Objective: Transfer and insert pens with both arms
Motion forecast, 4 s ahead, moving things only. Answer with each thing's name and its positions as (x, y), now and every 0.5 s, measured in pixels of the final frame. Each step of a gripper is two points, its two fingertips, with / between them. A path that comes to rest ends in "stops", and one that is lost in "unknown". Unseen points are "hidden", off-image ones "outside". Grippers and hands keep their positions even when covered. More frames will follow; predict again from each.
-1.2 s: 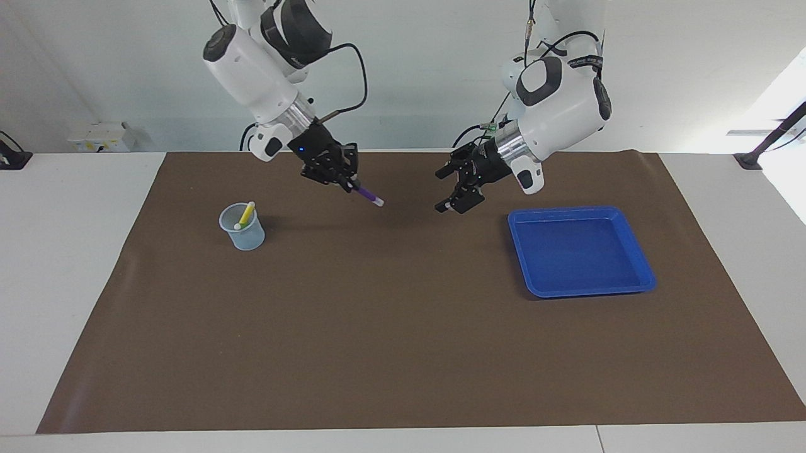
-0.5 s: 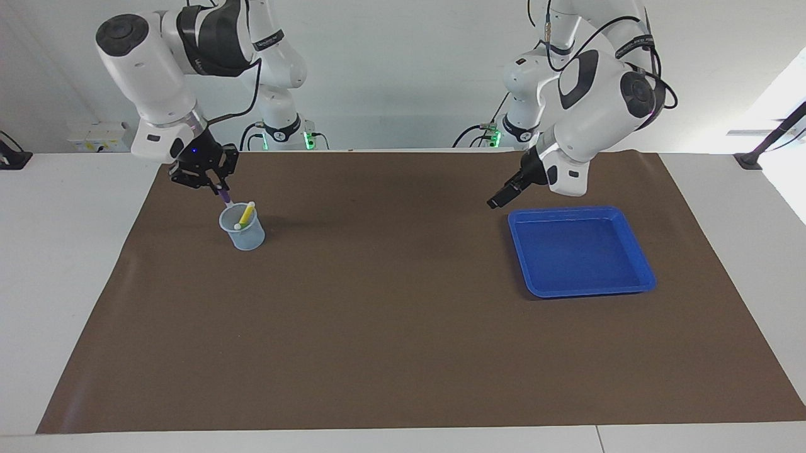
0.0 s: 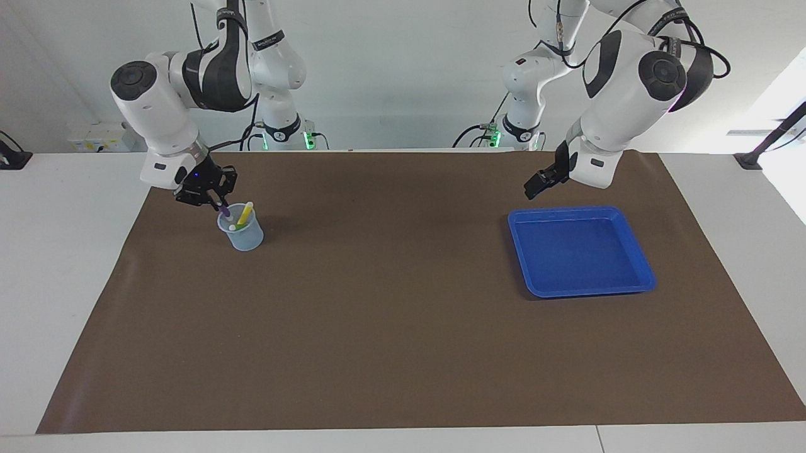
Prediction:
purple pen: (225, 214) (235, 217) (242, 219) stops
robot's left gripper: (531, 196)/(561, 180) (576, 162)/(615, 158) (588, 142)/(629, 145) (585, 147)/(628, 150) (580, 148)/(623, 150) (578, 148)/(622, 150) (579, 148)/(623, 151) stops
robot's right gripper: (218, 208)/(225, 205) (214, 210)/(232, 204) (171, 158)/(217, 148) (155, 148)/(203, 144) (156, 169)/(201, 166) (165, 173)/(210, 170) (164, 169)/(210, 166) stops

